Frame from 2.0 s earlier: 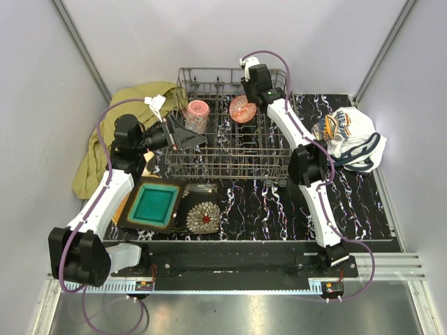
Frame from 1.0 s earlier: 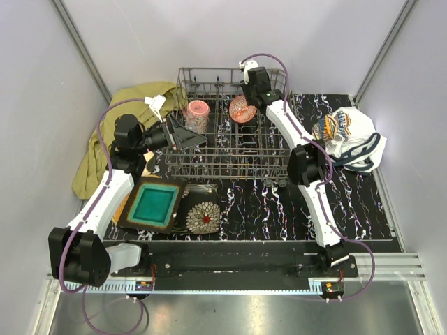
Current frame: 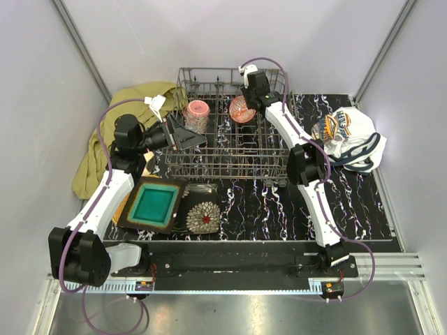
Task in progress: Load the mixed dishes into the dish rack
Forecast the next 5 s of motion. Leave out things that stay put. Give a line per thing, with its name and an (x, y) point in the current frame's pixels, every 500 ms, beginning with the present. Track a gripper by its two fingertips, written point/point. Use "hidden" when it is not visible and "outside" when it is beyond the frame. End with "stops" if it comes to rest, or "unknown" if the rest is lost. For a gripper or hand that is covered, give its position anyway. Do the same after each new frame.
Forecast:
blue zigzag bowl with red patterned interior: (242, 109) (242, 108) (243, 108) (243, 109) (244, 110) (244, 110) (243, 109) (241, 108) (239, 107) (234, 105) (240, 100)
robot's right gripper: (250, 103)/(255, 100) (254, 104)/(254, 104) (254, 103)/(254, 103) (255, 104)/(255, 104) (252, 98)/(256, 96) (247, 96)/(256, 91) (243, 103)/(252, 96) (248, 102)/(249, 101) (250, 99)/(250, 99) (239, 93)/(239, 93) (249, 77)/(249, 77)

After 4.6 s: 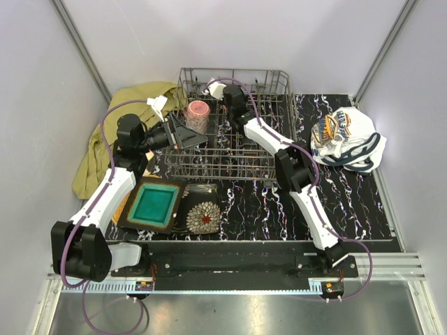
blue zigzag bowl with red patterned interior: (235, 104) (241, 99) (246, 97) (244, 101) (241, 103) (239, 105) (239, 100) stops
robot's right gripper: (241, 92)/(241, 92) (250, 75)/(250, 75) (250, 86)/(250, 86) (247, 90)/(248, 90) (244, 94)/(246, 92) (243, 97)/(245, 93) (244, 77)/(252, 70) (252, 79)/(263, 75) (244, 93)/(254, 92) (245, 96)/(255, 96) (249, 97)/(257, 98)

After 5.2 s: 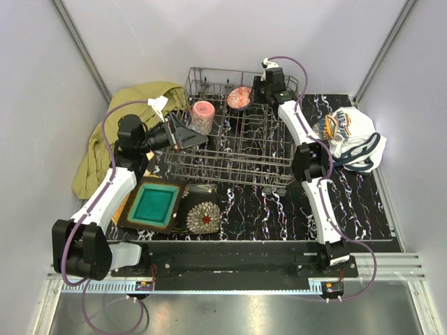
blue zigzag bowl with red patterned interior: (240, 98) (241, 99) (243, 93) (252, 86) (250, 84) (257, 84) (256, 86) (252, 94) (248, 97) (246, 94) (247, 76)
robot's left gripper: (202, 140)/(207, 137) (202, 140)/(207, 138) (202, 140)/(207, 137) (202, 139)/(207, 136) (203, 138)/(207, 135) (198, 135)/(201, 132) stops
robot's right gripper: (249, 97)/(256, 98) (253, 98)/(253, 98) (255, 94)/(255, 94) (265, 76)/(265, 76) (256, 77)/(256, 77) (260, 76)/(260, 76) (255, 77)/(255, 77) (249, 89)/(249, 89) (246, 90)/(246, 90) (244, 90)/(244, 90) (248, 69)/(248, 69)

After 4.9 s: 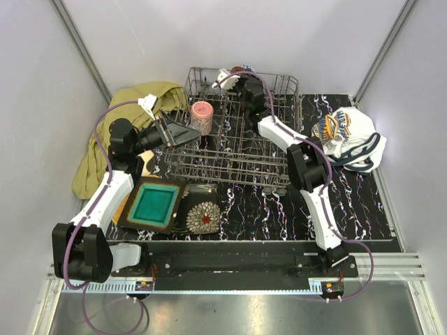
blue zigzag bowl with red patterned interior: (244, 77) (261, 70) (266, 80) (253, 101) (254, 96) (255, 95) (255, 95) (254, 93) stops
robot's left gripper: (197, 135)/(200, 132) (196, 129)/(200, 126) (203, 111)/(209, 114) (205, 119)/(213, 122) (215, 111)/(222, 116) (228, 95)/(235, 99) (232, 91)/(238, 95) (238, 93)/(243, 96) (241, 93)/(246, 94) (242, 89)/(245, 90) (241, 87)/(245, 89)
robot's right gripper: (247, 69)/(247, 69) (272, 53)/(272, 53) (282, 80)/(282, 80) (265, 107)/(265, 107) (260, 102)/(260, 102) (260, 101)/(260, 101) (257, 103)/(257, 103) (256, 102)/(256, 102) stops

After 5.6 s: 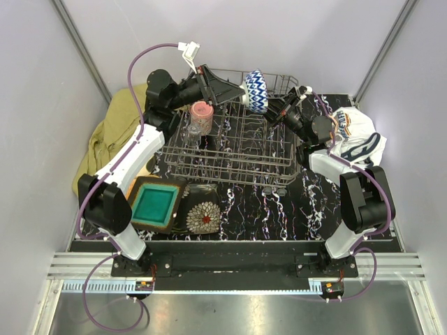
blue zigzag bowl with red patterned interior: (256, 91) (256, 91) (255, 91) (255, 91) (256, 89) (258, 89) (258, 91) (258, 93) (258, 94) (258, 95) (262, 101)
robot's left gripper: (241, 88)/(244, 90) (241, 88)/(244, 89) (241, 89)/(244, 90) (242, 90)/(244, 92) (244, 89)/(246, 90) (245, 90)/(247, 91) (246, 91)/(248, 92) (246, 93)/(248, 93) (246, 95)/(248, 95) (246, 95)/(248, 95) (251, 99)/(252, 99)

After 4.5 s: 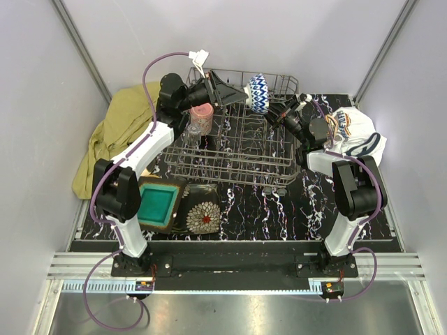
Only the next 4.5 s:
blue zigzag bowl with red patterned interior: (258, 94) (261, 100) (263, 104) (263, 105) (261, 105) (260, 104) (257, 103) (255, 106) (255, 111) (252, 113)
robot's left gripper: (246, 95)/(248, 95) (250, 99)/(252, 99) (251, 100)/(253, 99) (250, 100)/(251, 99) (248, 99)/(250, 98) (247, 99)/(249, 98) (244, 96)/(245, 95) (242, 100)/(245, 99) (242, 104)/(246, 103) (240, 107)/(246, 106)
robot's right gripper: (256, 103)/(256, 103) (255, 103)/(253, 106) (256, 102)/(252, 108) (260, 102)/(255, 108) (261, 103)/(257, 109) (261, 105)/(257, 112) (264, 107)/(260, 114) (288, 101)/(282, 108) (305, 101)/(299, 107) (313, 105)/(306, 111)

